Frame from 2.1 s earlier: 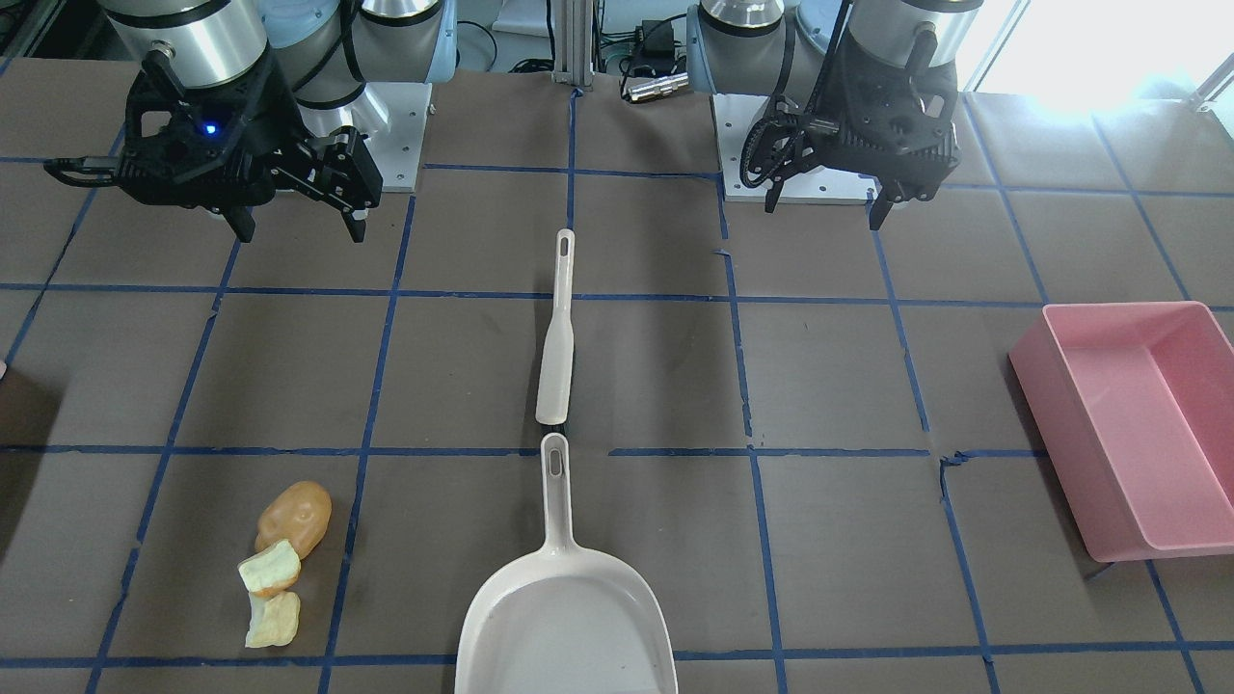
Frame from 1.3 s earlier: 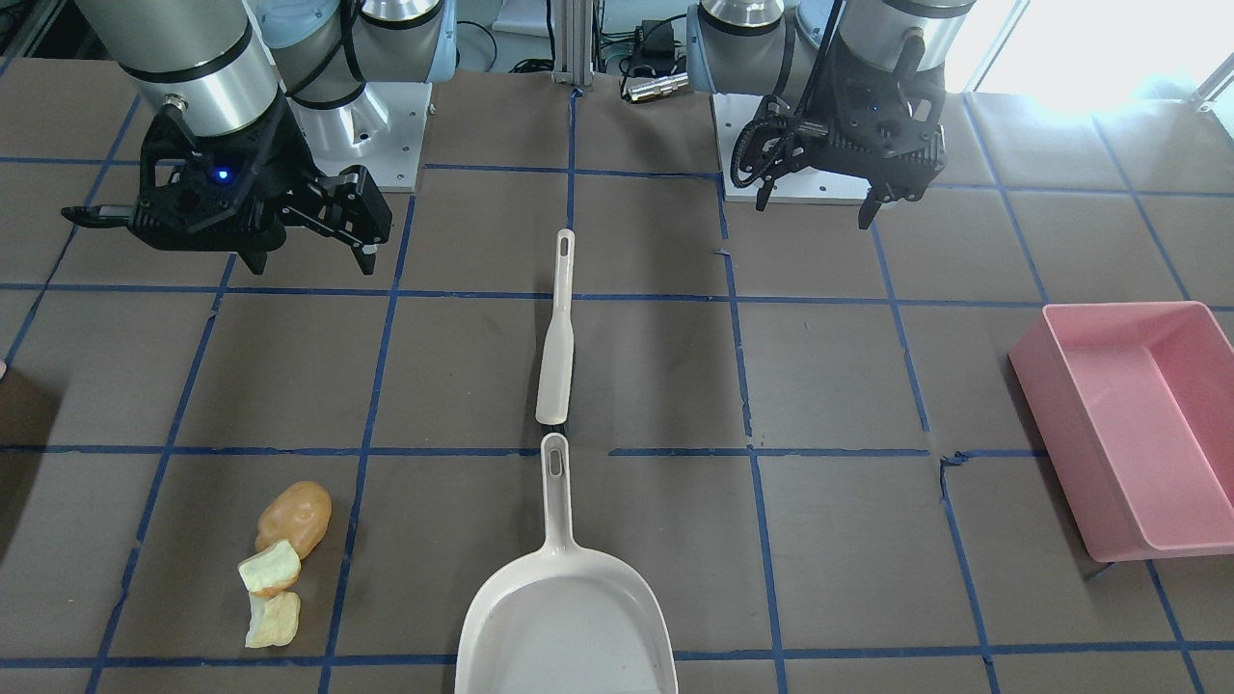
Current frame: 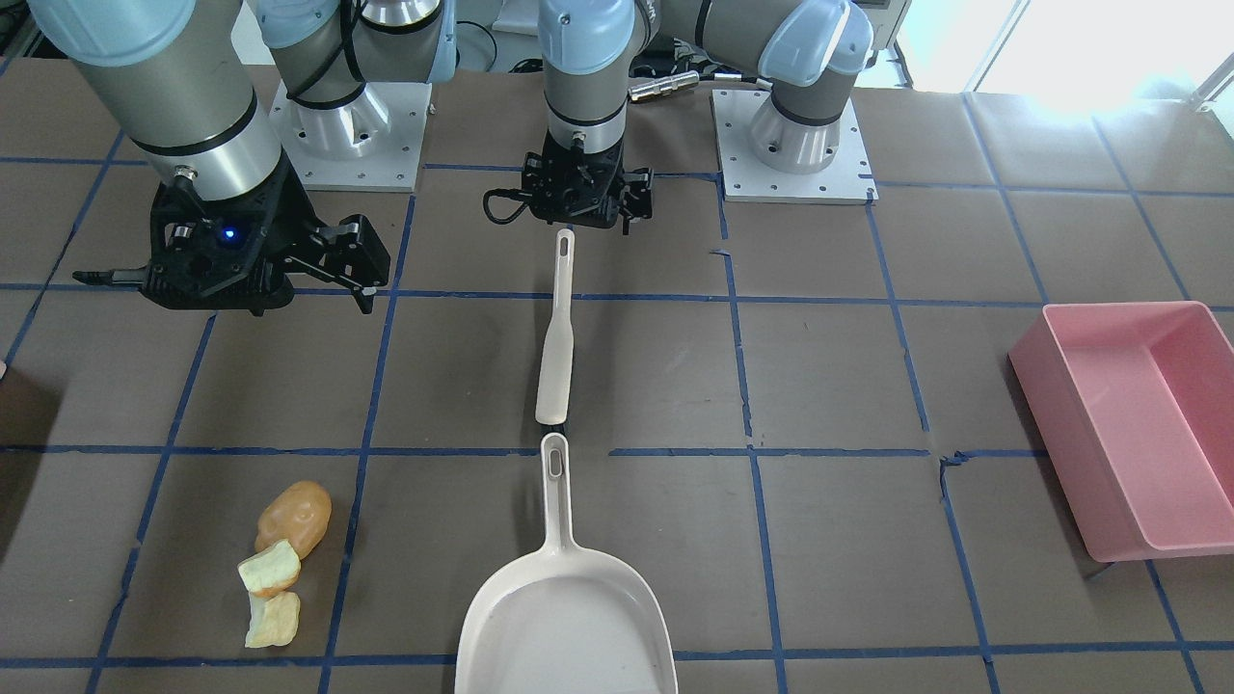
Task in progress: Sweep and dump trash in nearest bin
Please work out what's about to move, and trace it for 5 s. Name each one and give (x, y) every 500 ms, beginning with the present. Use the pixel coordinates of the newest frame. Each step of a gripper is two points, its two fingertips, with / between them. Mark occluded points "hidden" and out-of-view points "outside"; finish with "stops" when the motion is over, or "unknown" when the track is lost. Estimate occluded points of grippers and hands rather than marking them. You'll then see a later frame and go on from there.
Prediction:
white hand brush: (557, 337) (557, 337) (557, 337) (556, 337) (550, 335) (544, 333) (562, 331) (640, 330) (718, 328) (749, 336) (760, 349)
robot's left gripper: (624, 229)/(556, 220) (583, 255)/(522, 245) (587, 259)/(528, 248) (586, 259)/(531, 249) (572, 259)/(544, 253) (567, 256)/(548, 252) (580, 243)/(561, 240) (629, 216)/(608, 215) (709, 197)/(684, 197) (761, 214)/(733, 213) (772, 224)/(743, 221)
robot's right gripper: (367, 307)/(268, 309) (367, 307)/(267, 309) (368, 307)/(269, 309) (371, 306)/(272, 309) (373, 306)/(274, 309) (373, 306)/(275, 309) (374, 306)/(275, 309) (389, 322)/(290, 326) (491, 374)/(400, 379) (560, 422)/(478, 422) (608, 452)/(533, 453)

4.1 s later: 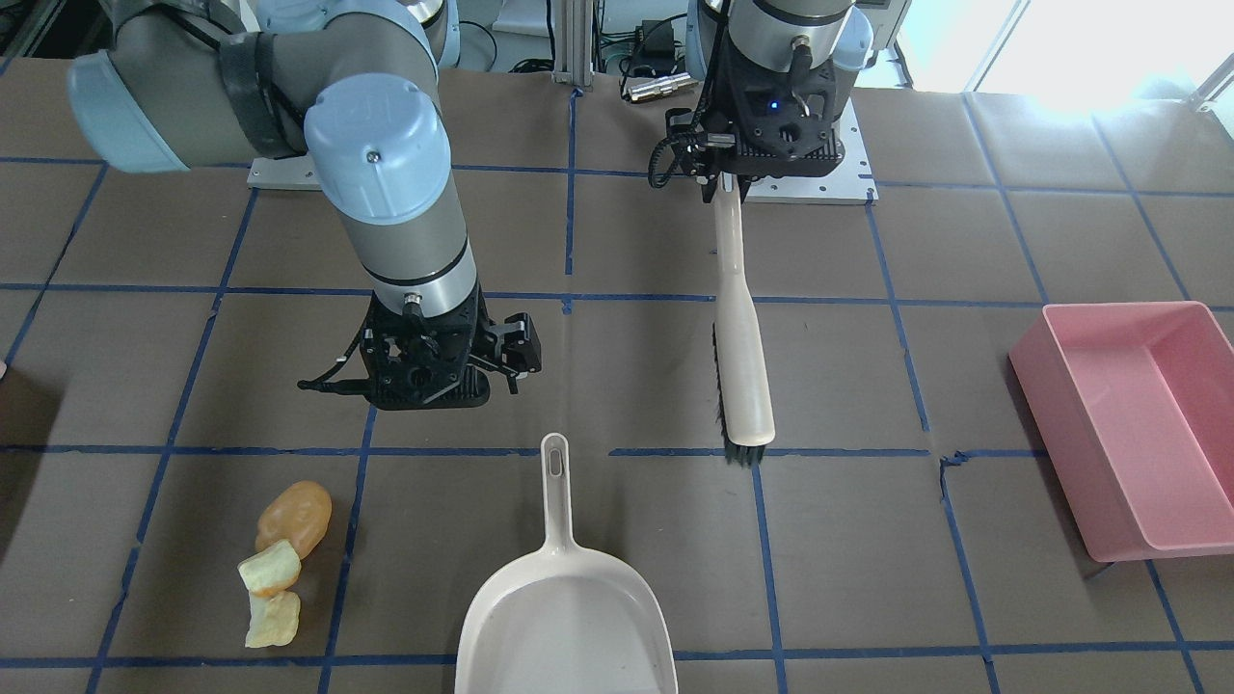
white hand brush: (740, 328) (752, 340) (763, 352) (773, 362) stops
white dustpan: (565, 613) (565, 613) (565, 613) (564, 613) (558, 614) (552, 615) (490, 605) (386, 587) (281, 569) (193, 549) (104, 530)
robot's left gripper: (732, 199)/(706, 198) (766, 219)/(737, 217) stops
robot's right gripper: (512, 387)/(424, 391) (587, 434)/(508, 435) (604, 458)/(528, 459) (590, 471)/(517, 470) (581, 472)/(528, 471) (568, 473)/(541, 473) (553, 463)/(525, 464) (440, 433)/(409, 440) (227, 408)/(193, 423) (19, 400)/outside outside

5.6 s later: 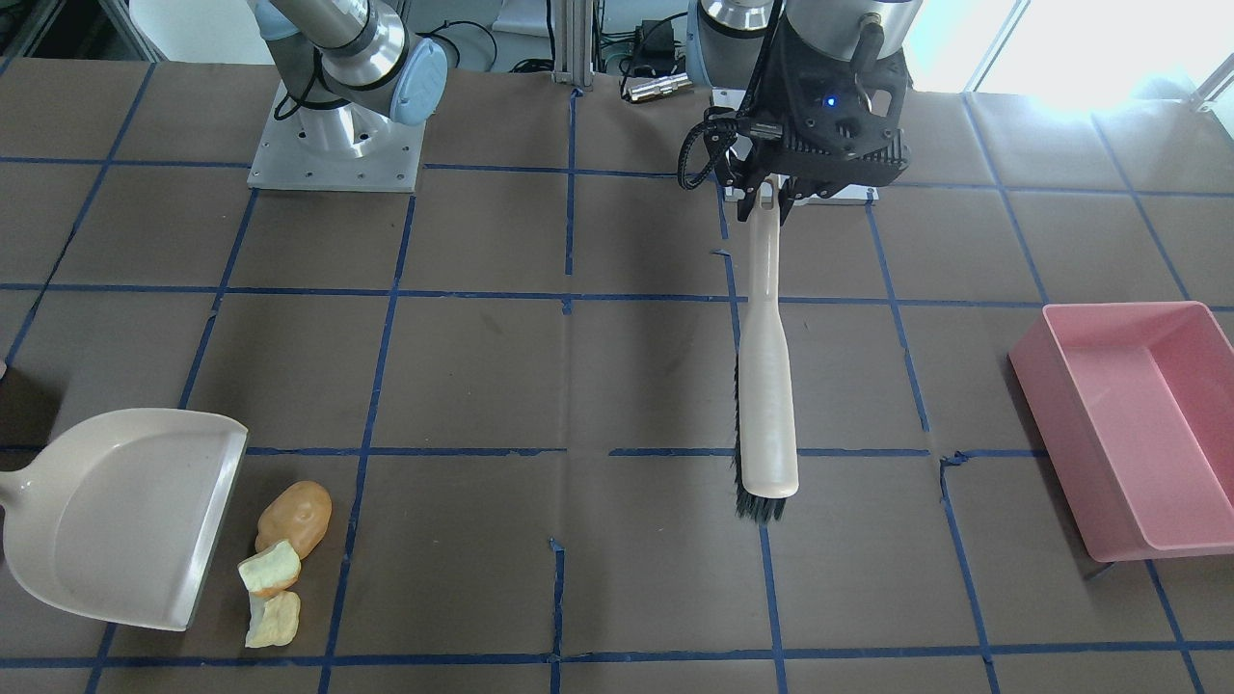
white hand brush: (765, 362) (765, 362) (741, 365) (657, 372) (574, 380) (501, 406) (432, 440) (402, 456) (386, 466) (364, 472) (344, 478)
white dustpan: (114, 513) (142, 530) (161, 544) (156, 551) (152, 559) (156, 562) (164, 563) (167, 563) stops
pale bread chunk: (270, 569) (276, 570) (281, 571) (287, 572) (293, 572) (307, 580) (323, 591) (328, 594) stops
robot's left gripper: (771, 220)/(741, 216) (770, 220)/(741, 216) (769, 220)/(740, 216) (742, 222)/(714, 218) (629, 241)/(603, 237) (502, 284)/(478, 283) (433, 323)/(412, 325) (383, 356)/(362, 361) (357, 367)/(336, 376) (337, 373)/(316, 383) (322, 376)/(301, 384)

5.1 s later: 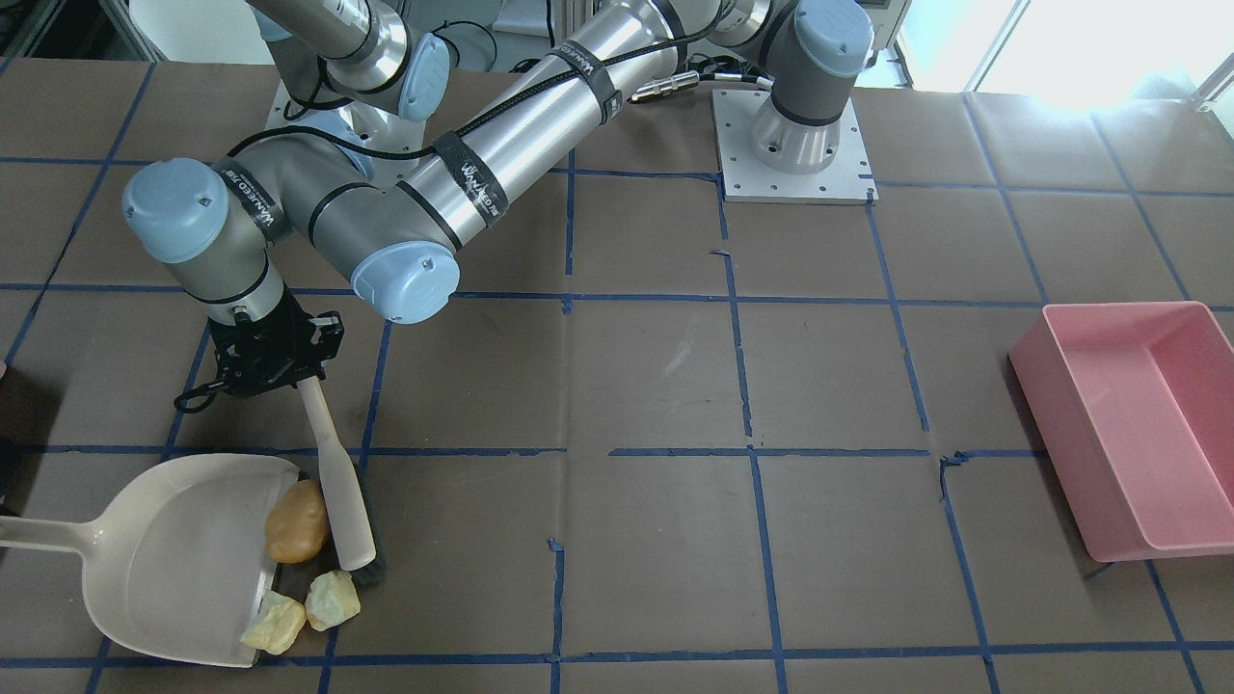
white hand brush: (339, 480) (311, 479) (287, 479) (295, 482) (339, 488) (384, 493) (383, 509) (348, 533) (313, 556) (273, 545) (299, 515)
brown oval bread roll: (295, 520) (250, 538) (216, 538) (201, 532) (203, 536) (205, 540) (206, 542) (205, 542) (205, 542) (180, 537) (166, 535)
pale bread chunk: (332, 600) (329, 602) (328, 603) (328, 603) (328, 603) (328, 603) (315, 598) (292, 589) (269, 579) (239, 550) (230, 538)
pale bread chunk: (274, 623) (277, 632) (278, 636) (278, 636) (278, 636) (278, 636) (269, 636) (254, 635) (239, 634) (185, 616) (159, 605)
robot's left gripper: (322, 376)/(300, 383) (324, 372)/(303, 375) (327, 370)/(306, 369) (340, 363)/(321, 358) (360, 320)/(339, 318) (408, 332)/(385, 335) (398, 424)/(375, 426) (389, 451)/(366, 450) (375, 451)/(354, 447) (361, 438)/(342, 429) (364, 428)/(346, 417)

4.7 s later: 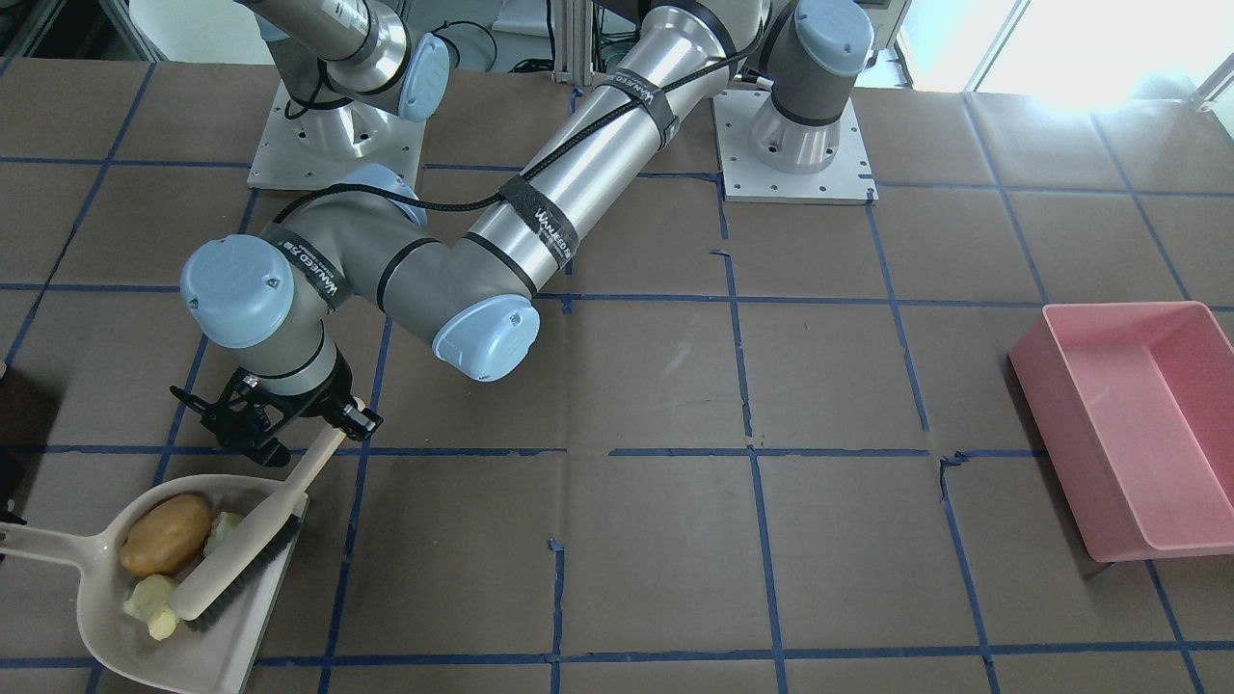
white hand brush: (254, 534) (332, 501) (406, 464) (468, 417) (531, 369) (563, 341) (555, 339) (547, 338) stops
white dustpan: (172, 580) (172, 580) (161, 579) (126, 574) (90, 569) (69, 567) hidden hidden hidden hidden hidden
brown oval bread roll: (166, 534) (167, 535) (157, 534) (121, 528) (84, 522) (64, 519) hidden hidden hidden hidden hidden
pale bread chunk: (226, 534) (233, 541) (228, 546) (188, 548) (148, 550) (125, 551) hidden hidden hidden hidden hidden
pale bread chunk: (154, 605) (163, 604) (156, 603) (106, 601) (57, 599) (29, 598) hidden hidden hidden hidden hidden
robot's left gripper: (359, 433)/(341, 422) (380, 417)/(362, 408) (484, 336)/(463, 331) (569, 240)/(549, 238) (584, 239)/(564, 238) (581, 252)/(562, 252) (583, 253)/(560, 252) (584, 251)/(552, 250) (582, 251)/(550, 250) (587, 254)/(554, 253) (628, 244)/(587, 242)
robot's right gripper: (9, 530)/outside (9, 530)/outside (12, 531)/outside (10, 527)/outside outside outside outside outside outside outside outside

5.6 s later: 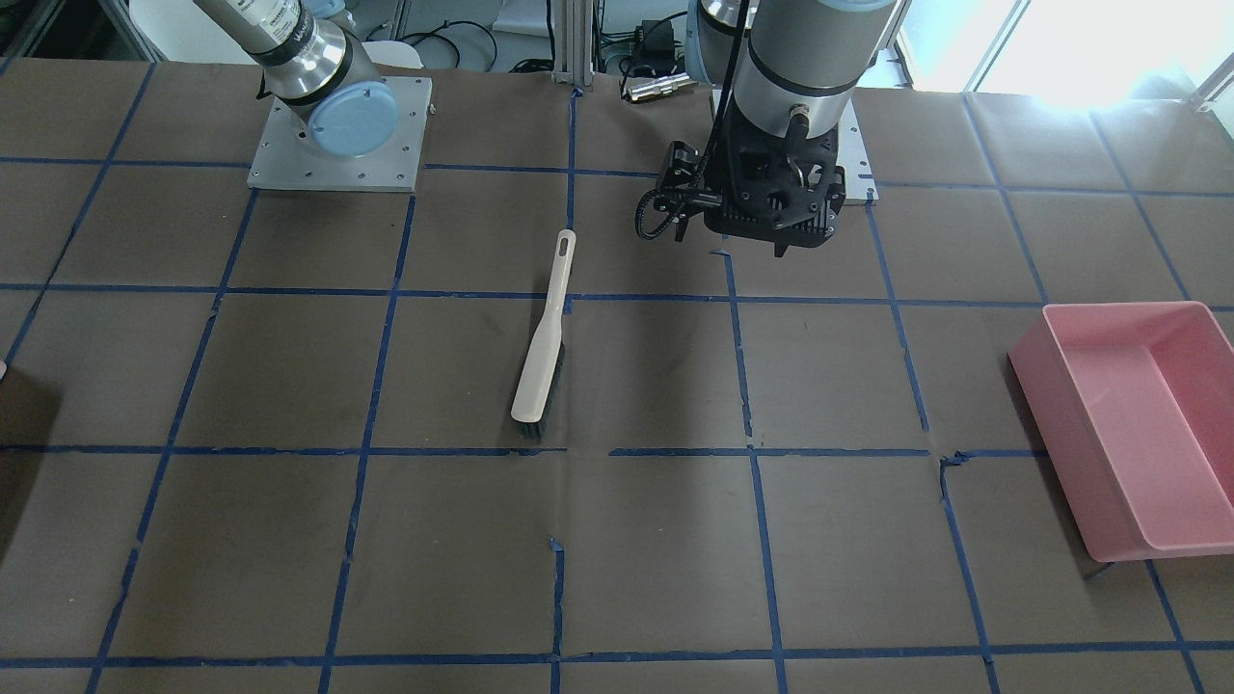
white hand brush: (544, 337) (544, 337) (544, 337) (544, 337) (544, 337) (544, 337) (540, 339) (533, 343) (526, 346) (516, 348) (507, 350)
robot's left gripper: (771, 251)/(682, 237) (828, 287)/(731, 266) (852, 276)/(751, 256) (857, 261)/(757, 245) (858, 253)/(760, 238) stops
robot's right gripper: outside outside outside outside outside outside outside outside outside outside (188, 414)/(148, 422)

